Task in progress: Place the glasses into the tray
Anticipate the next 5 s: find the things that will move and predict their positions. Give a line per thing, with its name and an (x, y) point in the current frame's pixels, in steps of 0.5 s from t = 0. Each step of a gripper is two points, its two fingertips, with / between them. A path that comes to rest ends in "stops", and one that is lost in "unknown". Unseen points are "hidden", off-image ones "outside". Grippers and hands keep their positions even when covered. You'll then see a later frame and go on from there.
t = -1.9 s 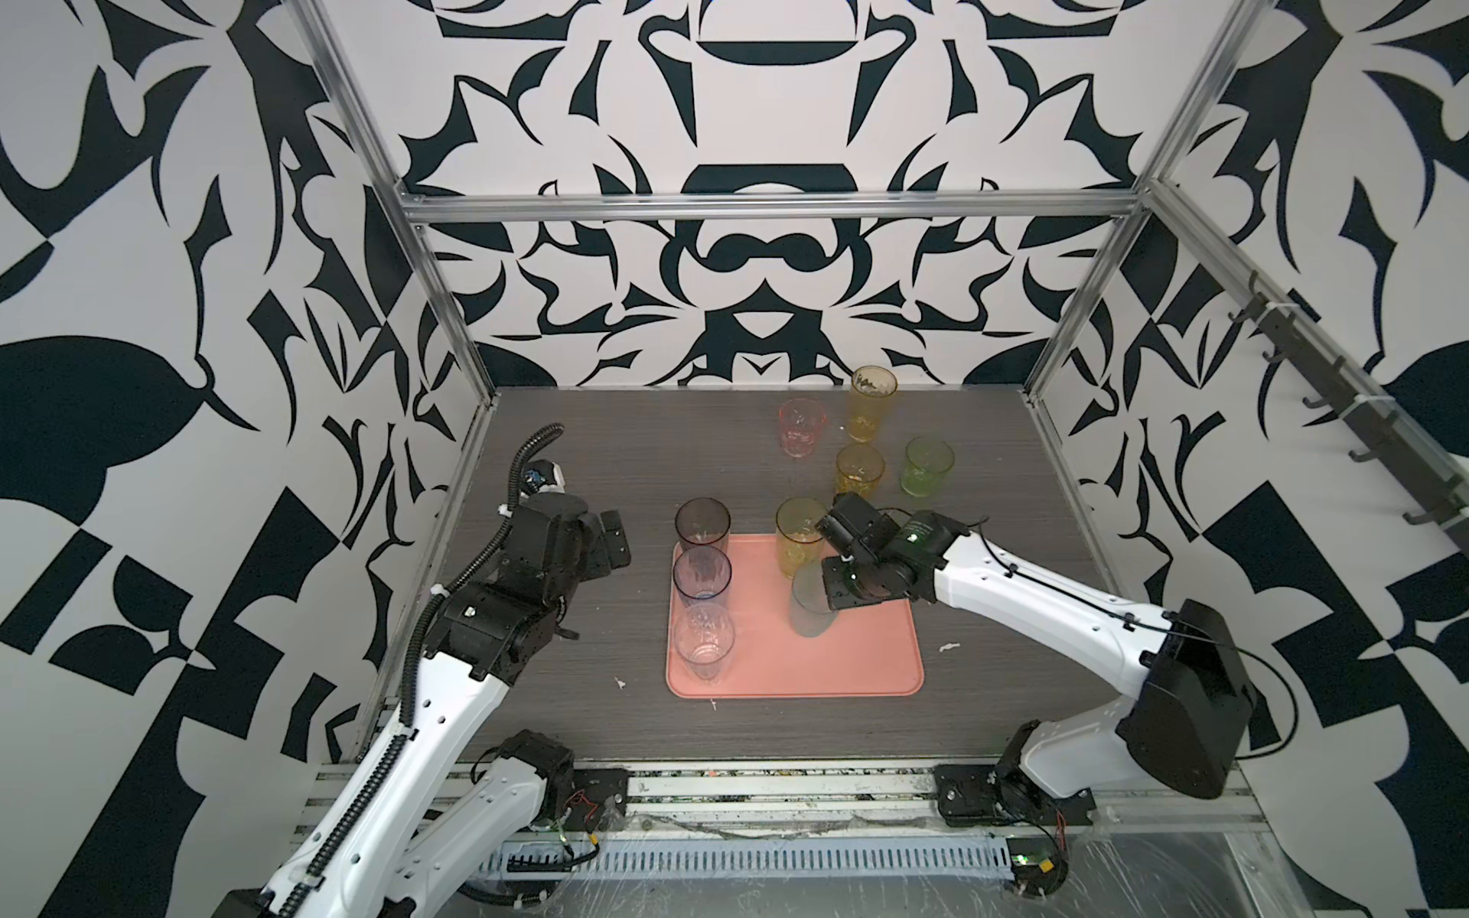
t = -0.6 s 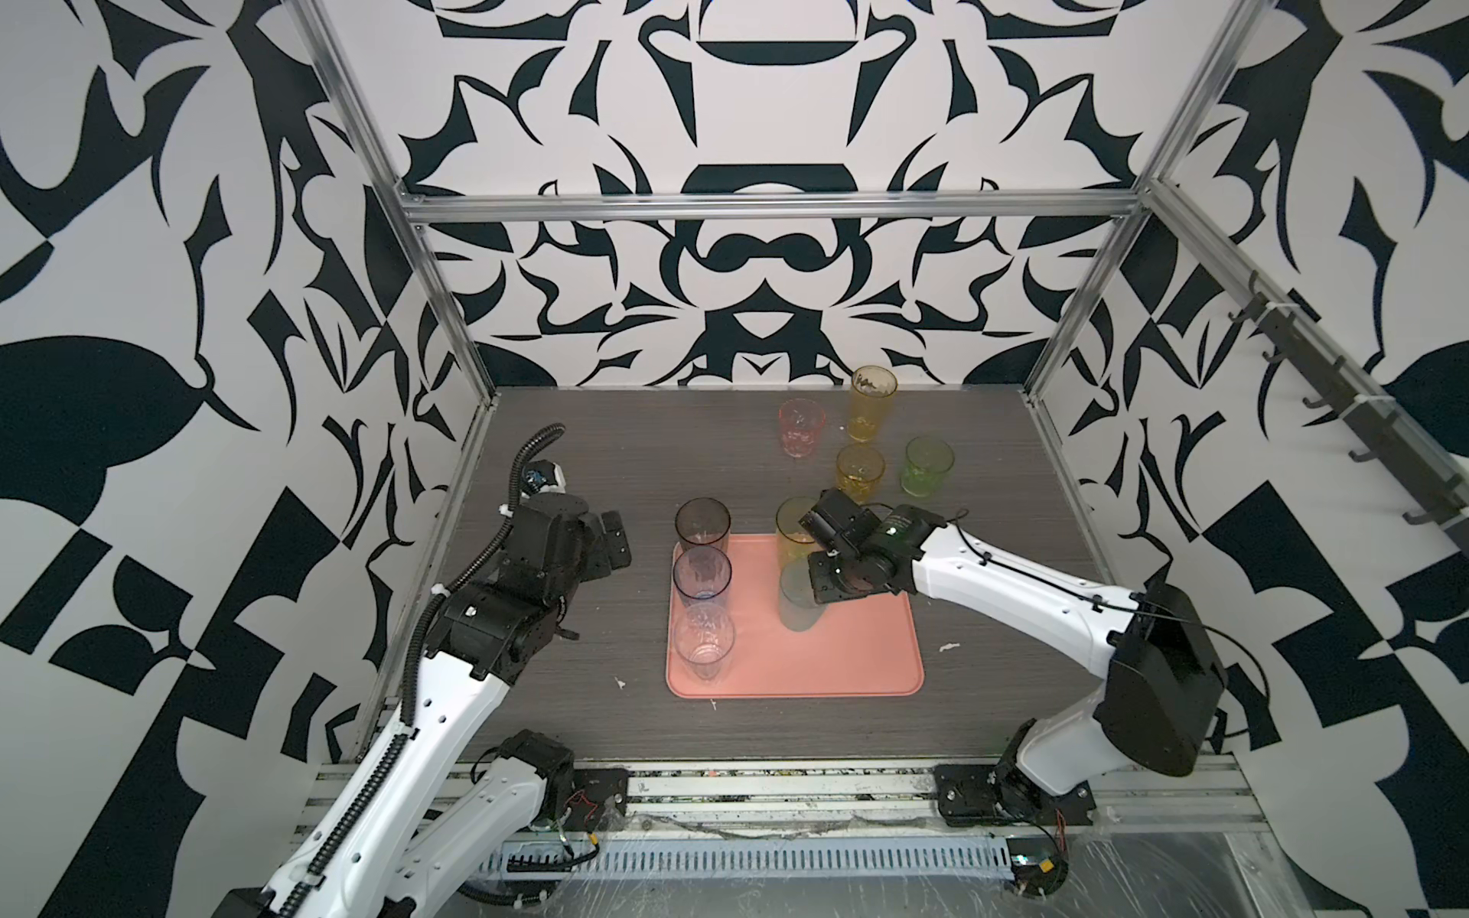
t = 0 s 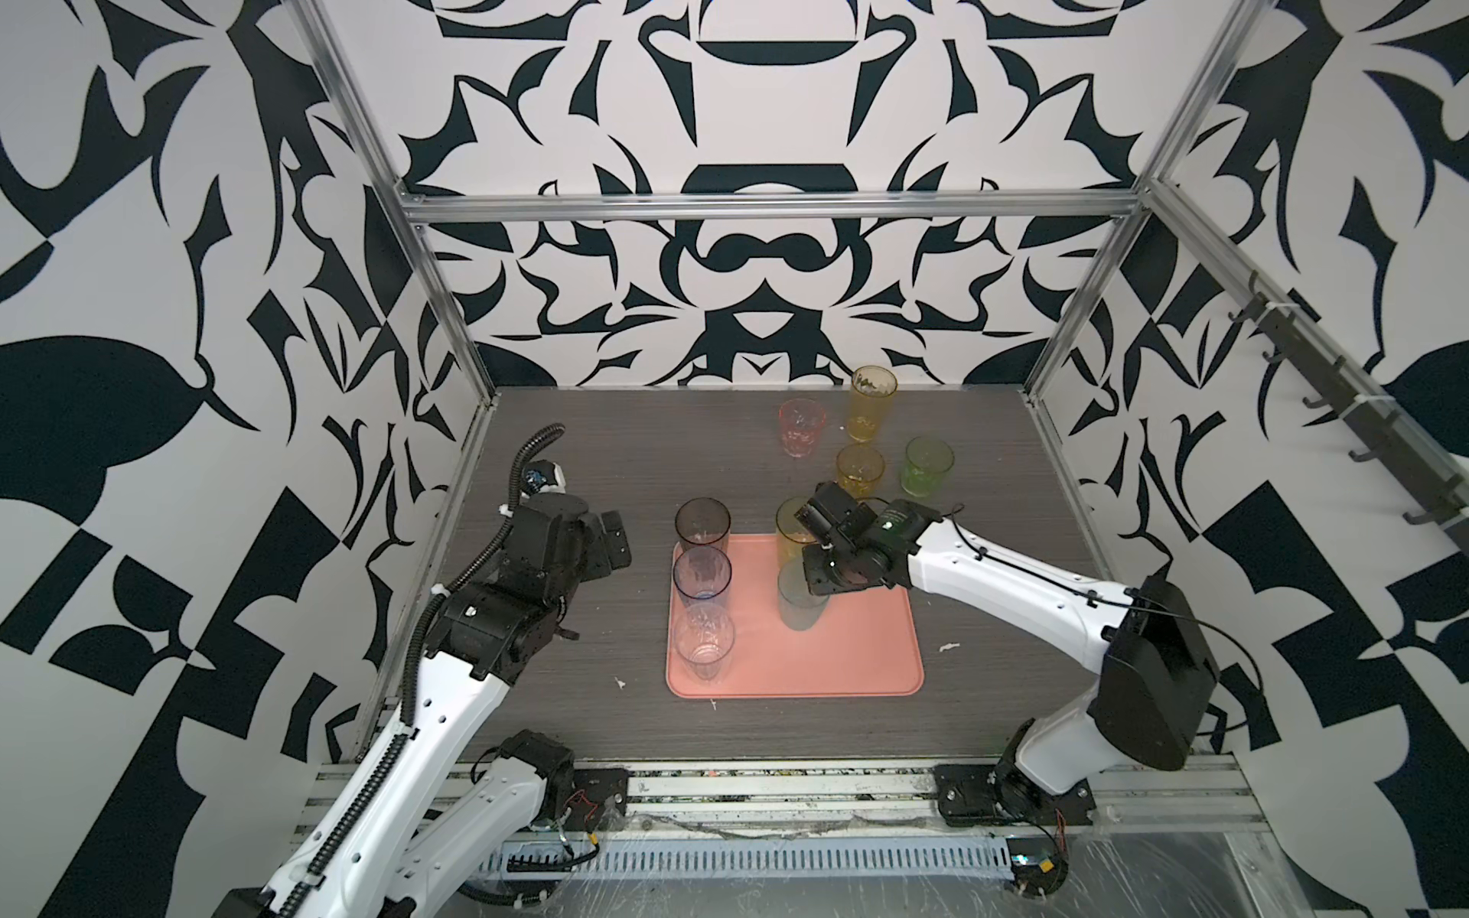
robot's right gripper: (819, 576)/(830, 574) (820, 565)/(834, 563) (837, 539)/(852, 536) (869, 475)/(893, 471) (897, 428)/(933, 428) (896, 393)/(936, 397) (888, 376)/(926, 383) (882, 386)/(912, 393) (877, 387)/(899, 393) (878, 383)/(895, 389) (878, 393)/(885, 396)

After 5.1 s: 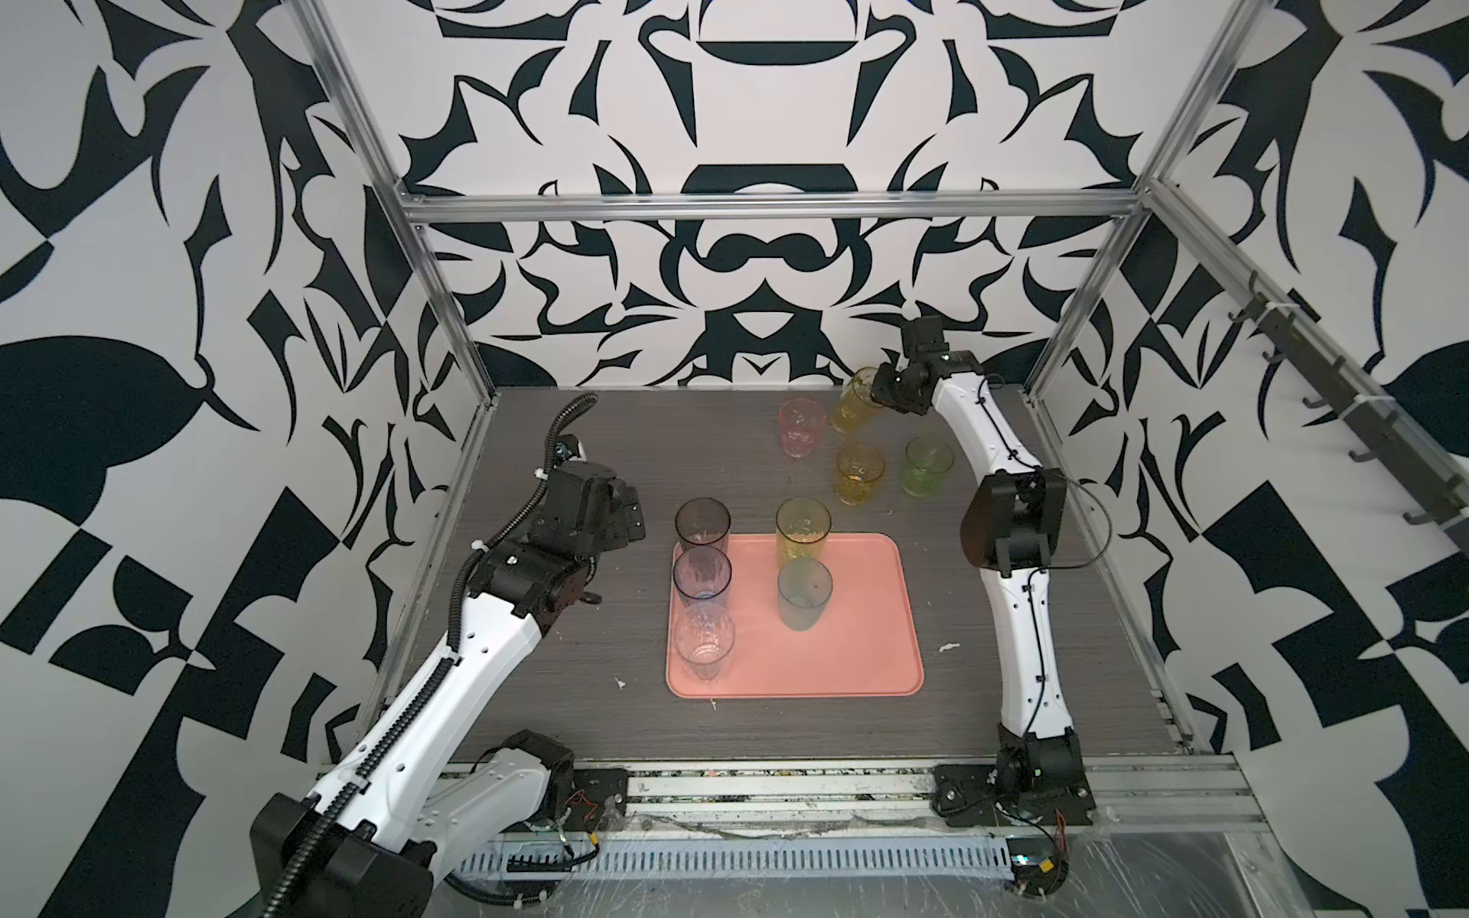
tall amber glass: (858, 399) (858, 399) (878, 372) (883, 399) (908, 460) (908, 524) (900, 572) (885, 607) (856, 633) (826, 648) (815, 649)
robot's left gripper: (559, 510)/(627, 498) (564, 511)/(631, 499) (562, 510)/(629, 495) (551, 517)/(618, 500) (549, 533)/(616, 515) (553, 538)/(620, 521) stops
robot's right gripper: (879, 394)/(883, 396) (880, 403)/(882, 403) (902, 375)/(904, 376) (912, 401)/(914, 401) (940, 461)/(943, 461) (943, 525)/(945, 526) (933, 574)/(936, 574) (919, 607)/(922, 607) (878, 628)/(880, 628) (852, 641)/(854, 640) (839, 642)/(842, 642)

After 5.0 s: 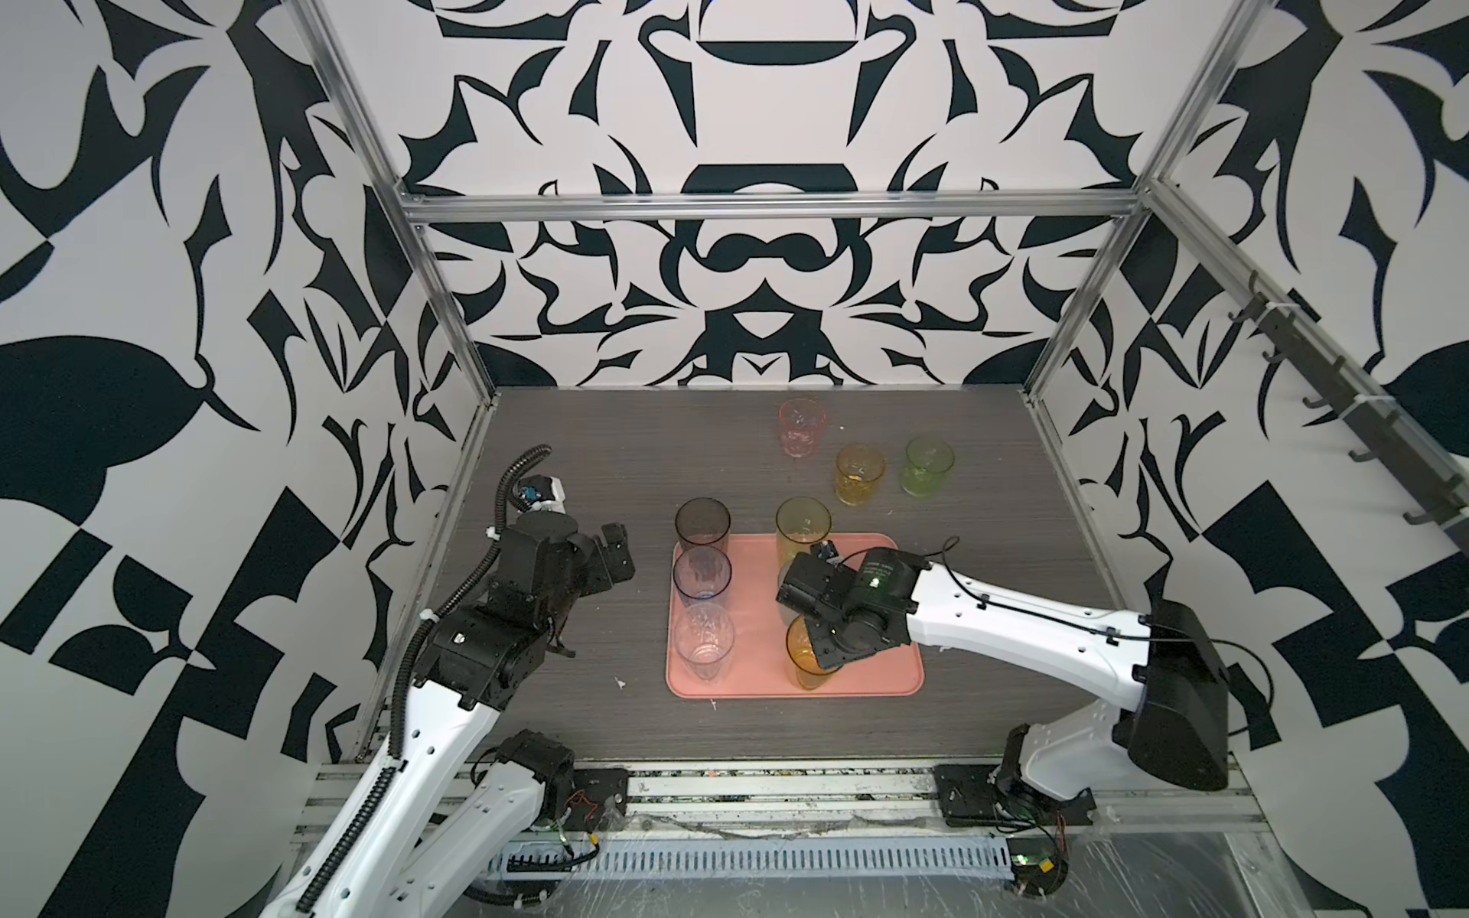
robot's left gripper: (557, 546)/(624, 530) (557, 546)/(624, 530) (557, 546)/(624, 530) (557, 546)/(623, 530) (560, 547)/(626, 532) (580, 541)/(644, 531) (600, 530)/(662, 526) (610, 519)/(672, 518) (614, 519)/(675, 517) (618, 512)/(679, 510) (620, 508)/(681, 506)
robot's right gripper: (839, 642)/(842, 642) (826, 639)/(843, 634) (818, 626)/(849, 617) (827, 598)/(862, 586) (854, 534)/(890, 524) (862, 453)/(903, 449) (836, 409)/(874, 405) (815, 413)/(849, 410) stops

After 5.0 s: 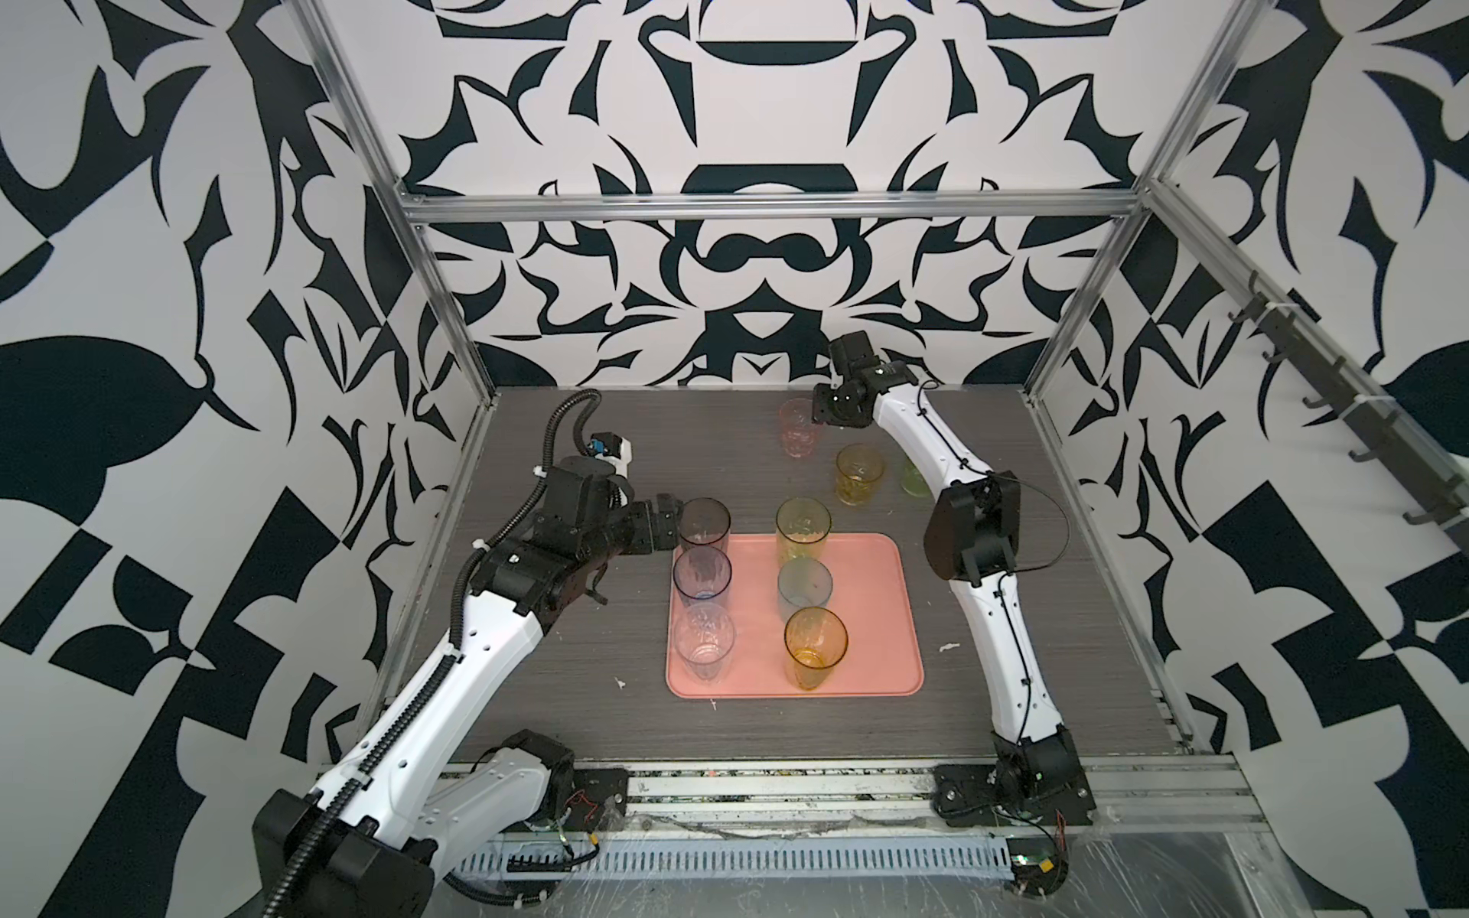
pink glass: (799, 427) (799, 427) (799, 427) (797, 420) (810, 395) (838, 411) (874, 471) (883, 520) (878, 532) (871, 541) (868, 546)
robot's left gripper: (620, 508)/(681, 506) (620, 508)/(681, 506) (620, 508)/(681, 506) (620, 507)/(681, 507) (618, 506)/(679, 504) (613, 509)/(674, 503) (600, 518)/(662, 508) (596, 529)/(657, 518) (596, 532)/(658, 520) (593, 538)/(654, 525) (591, 543)/(653, 530)
robot's right gripper: (814, 411)/(839, 413) (815, 414)/(831, 417) (818, 414)/(826, 416) (822, 417)/(823, 417) (836, 399)/(837, 399) (871, 406)/(871, 406) (910, 469)/(911, 469) (916, 518)/(917, 518) (910, 541)/(910, 541) (898, 545)/(899, 545) (893, 548)/(894, 548)

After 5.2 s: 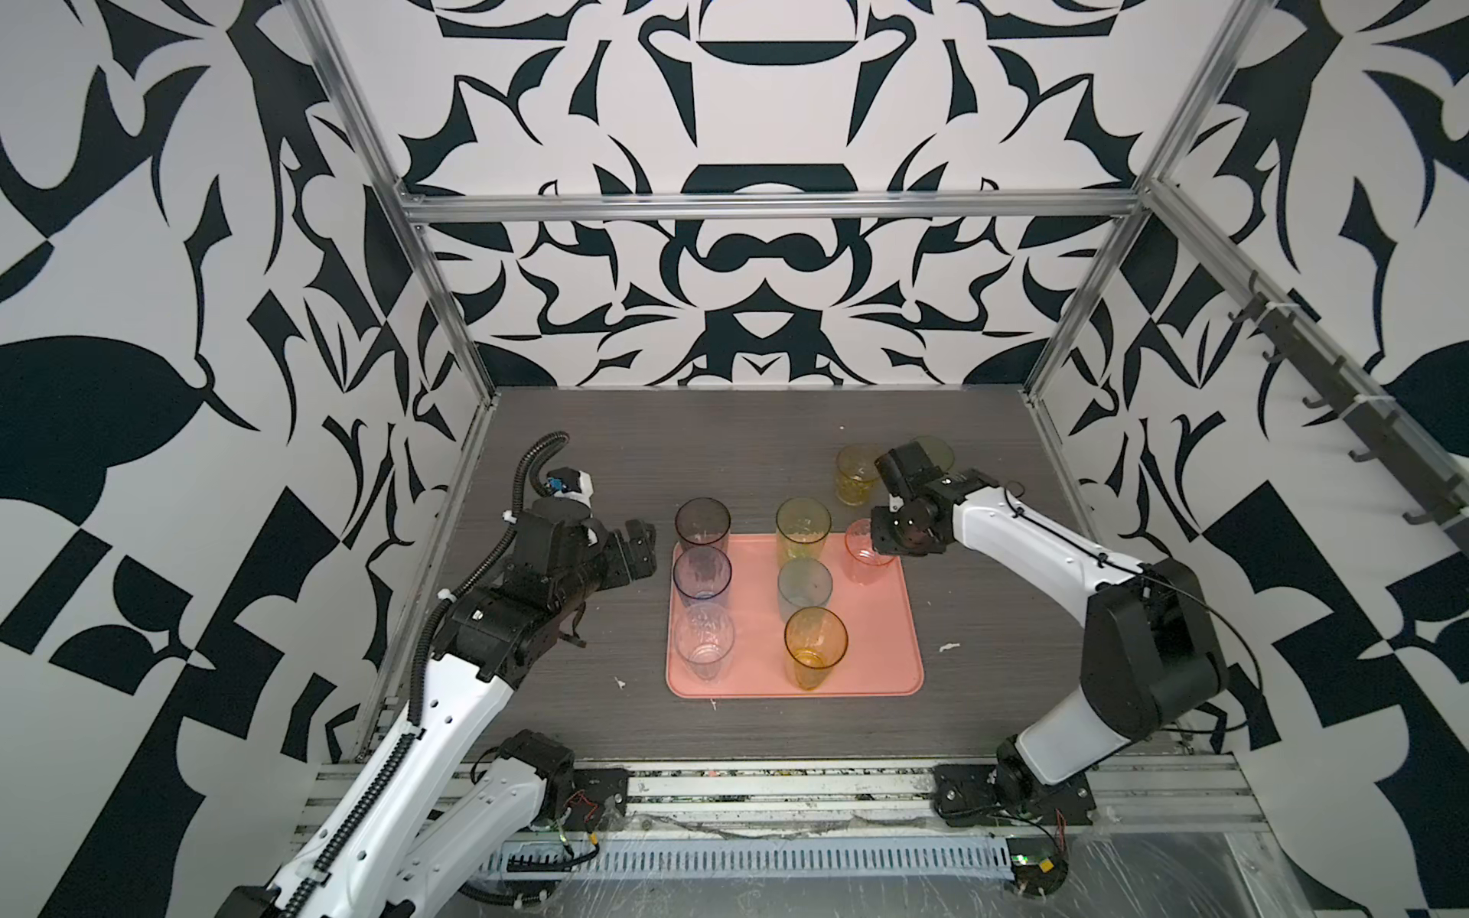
short amber glass: (858, 473) (858, 473) (858, 473) (858, 473) (858, 473) (858, 473) (856, 471) (849, 466) (875, 457) (905, 466) (918, 511)
robot's right gripper: (886, 543)/(896, 543) (878, 514)/(895, 515) (876, 464)/(902, 464) (872, 459)/(898, 462) (864, 459)/(889, 461) (862, 459)/(886, 461) (865, 461)/(880, 462) (872, 463)/(872, 463) (898, 445)/(898, 445) (939, 467)/(940, 467) (949, 517)/(949, 517)

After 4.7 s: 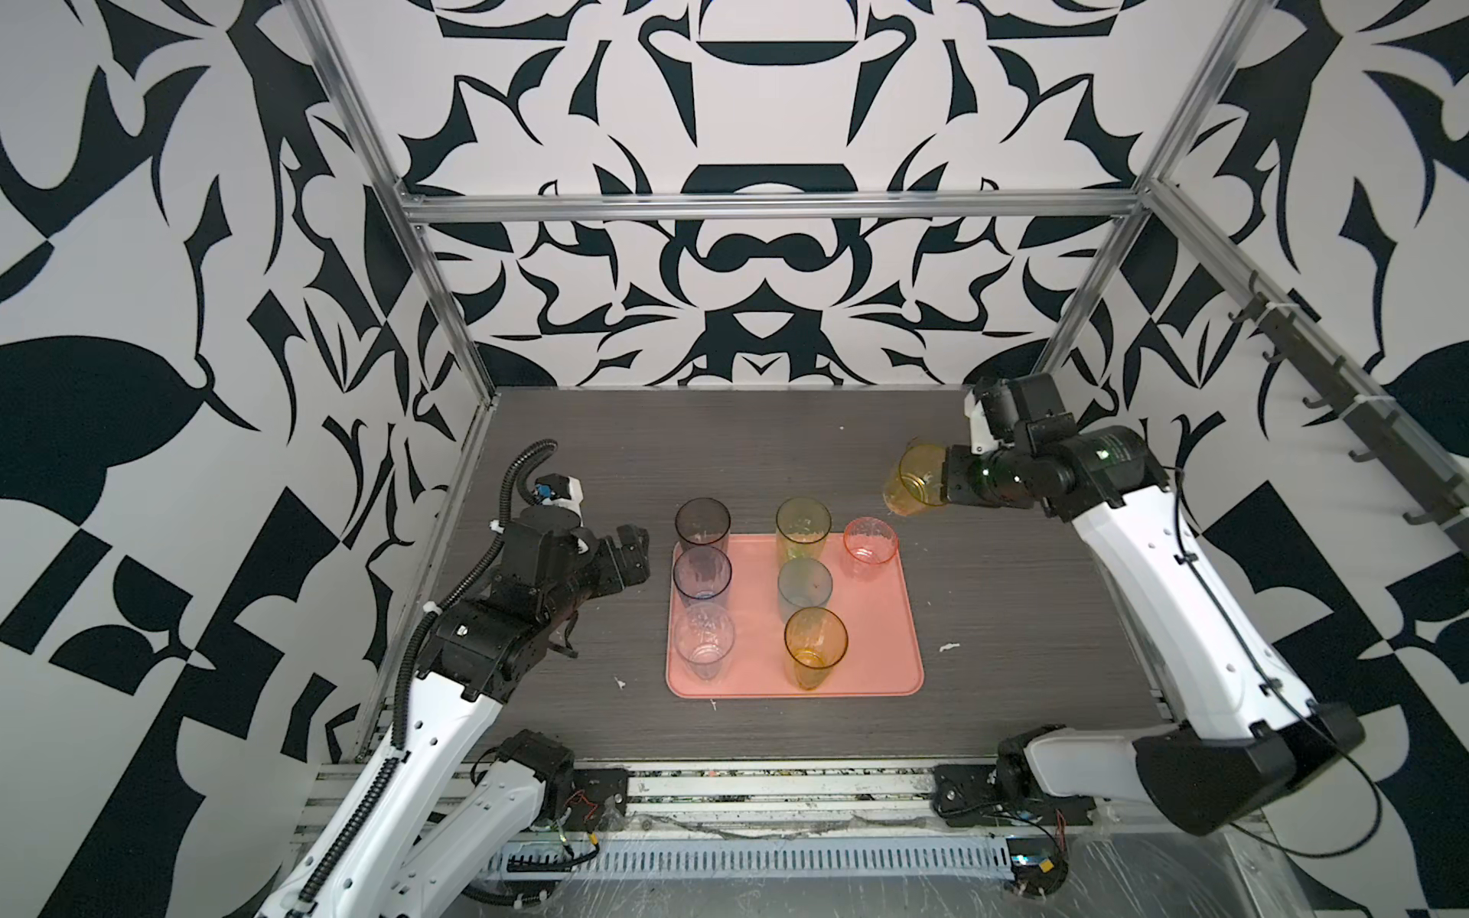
short amber glass: (916, 477) (919, 533) (916, 579) (900, 600) (884, 601) stops
robot's right gripper: (951, 482)/(951, 482) (944, 539)/(944, 539) (949, 581)/(950, 581) (927, 602)/(927, 602) (910, 603)/(910, 603) (902, 602)/(902, 602) (903, 597)/(903, 597) (900, 593)/(907, 593) (895, 569)/(916, 568) (913, 508)/(938, 508) (936, 460)/(966, 465)

